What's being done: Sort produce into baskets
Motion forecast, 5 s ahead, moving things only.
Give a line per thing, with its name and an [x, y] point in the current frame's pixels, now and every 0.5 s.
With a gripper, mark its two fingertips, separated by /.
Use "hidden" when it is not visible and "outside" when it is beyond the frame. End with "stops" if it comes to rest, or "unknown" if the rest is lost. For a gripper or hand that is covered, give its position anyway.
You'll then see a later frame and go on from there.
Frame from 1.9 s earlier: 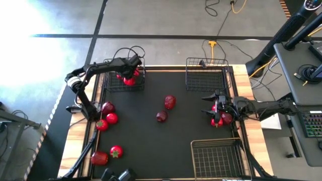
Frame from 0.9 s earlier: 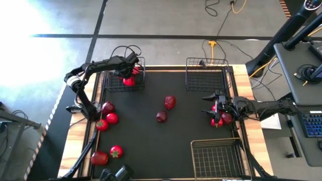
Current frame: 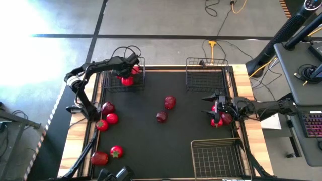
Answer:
left gripper: [117, 74]/[127, 77] [123, 79]/[131, 86] [129, 84]/[134, 95] [128, 93]/[135, 107] [139, 90]/[143, 103] [143, 91]/[147, 105] [144, 95]/[147, 109] [145, 99]/[147, 113] [148, 102]/[149, 116] stops
right gripper: [201, 111]/[201, 99] [201, 111]/[201, 99] [201, 111]/[201, 99] [201, 111]/[201, 99] [202, 110]/[202, 99] [204, 110]/[204, 100] [208, 113]/[206, 102] [211, 115]/[209, 104] [222, 119]/[210, 115] [225, 120]/[212, 119] [222, 120]/[209, 119]

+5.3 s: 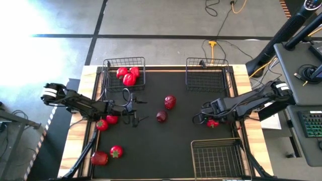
red bell pepper: [213, 120] [206, 120] [182, 120] [163, 129] [162, 132] [162, 134] [161, 134] [164, 136] [168, 138] [168, 138] [163, 141]
left gripper: [147, 103]/[148, 117] [147, 105]/[147, 119] [146, 114]/[143, 129] [144, 122]/[140, 135] [145, 124]/[141, 136] [147, 123]/[143, 136] [151, 127]/[146, 139] [156, 131]/[151, 144] [157, 126]/[154, 139] [157, 126]/[154, 139] [159, 128]/[155, 142]
right gripper: [219, 120]/[207, 119] [212, 121]/[201, 117] [185, 125]/[181, 114] [165, 135]/[163, 124] [162, 138]/[161, 127] [163, 140]/[162, 128] [163, 140]/[163, 129] [165, 142]/[166, 130] [168, 144]/[169, 132] [169, 144]/[170, 133] [168, 144]/[167, 130]

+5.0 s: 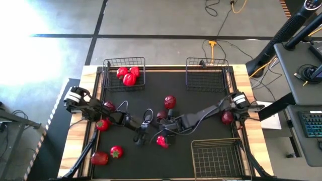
red bell pepper: [163, 141] [163, 141] [163, 141] [162, 134] [146, 110] [128, 86] [117, 72] [115, 78] [114, 81] stops
left gripper: [159, 128]/[155, 142] [162, 134]/[156, 147] [166, 136]/[160, 148] [166, 129]/[161, 140] [147, 104]/[147, 115] [126, 82]/[132, 90] [113, 72]/[123, 75] [110, 77]/[121, 80] [109, 75]/[122, 79] [119, 84]/[128, 91] [136, 103]/[136, 115]
right gripper: [168, 144]/[167, 130] [169, 140]/[170, 126] [173, 144]/[174, 130] [175, 147]/[176, 133] [172, 147]/[171, 133] [168, 146]/[167, 132] [167, 144]/[167, 131] [170, 146]/[169, 133] [168, 141]/[168, 128] [165, 132]/[165, 119] [163, 123]/[162, 109]

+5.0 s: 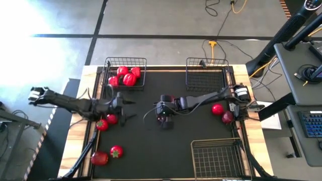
small dark purple fruit: [162, 117] [162, 117] [162, 117] [160, 114] [158, 111] [171, 93] [185, 82] [196, 73] [197, 72] [203, 74] [205, 75]
left gripper: [136, 103]/[136, 115] [138, 105]/[138, 117] [139, 108]/[141, 119] [141, 108]/[142, 120] stops
right gripper: [163, 123]/[162, 109] [163, 123]/[162, 110] [163, 123]/[162, 111] [161, 120]/[160, 109] [159, 116]/[158, 106] [170, 98]/[173, 89] [182, 85]/[188, 79] [192, 75]/[200, 72] [192, 74]/[202, 71] [195, 78]/[207, 72] [188, 86]/[198, 79]

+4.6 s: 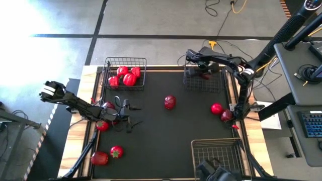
right gripper: [196, 78]/[208, 73] [186, 88]/[195, 81] [177, 99]/[182, 89] [168, 109]/[169, 97] [170, 111]/[170, 99] [170, 109]/[170, 97] [170, 108]/[170, 97] [170, 108]/[170, 97] [170, 114]/[169, 102] [170, 117]/[168, 105] [170, 118]/[168, 107]

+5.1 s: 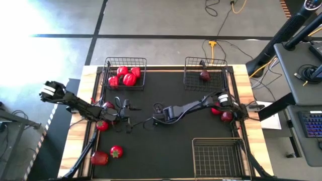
right gripper: [170, 118]/[168, 108] [170, 109]/[168, 99] [192, 80]/[198, 71] [194, 77]/[203, 72] [193, 75]/[203, 71] [192, 74]/[202, 70] [190, 75]/[202, 71] [190, 72]/[203, 69] [194, 88]/[200, 79] [208, 119]/[206, 106] [221, 122]/[217, 110]

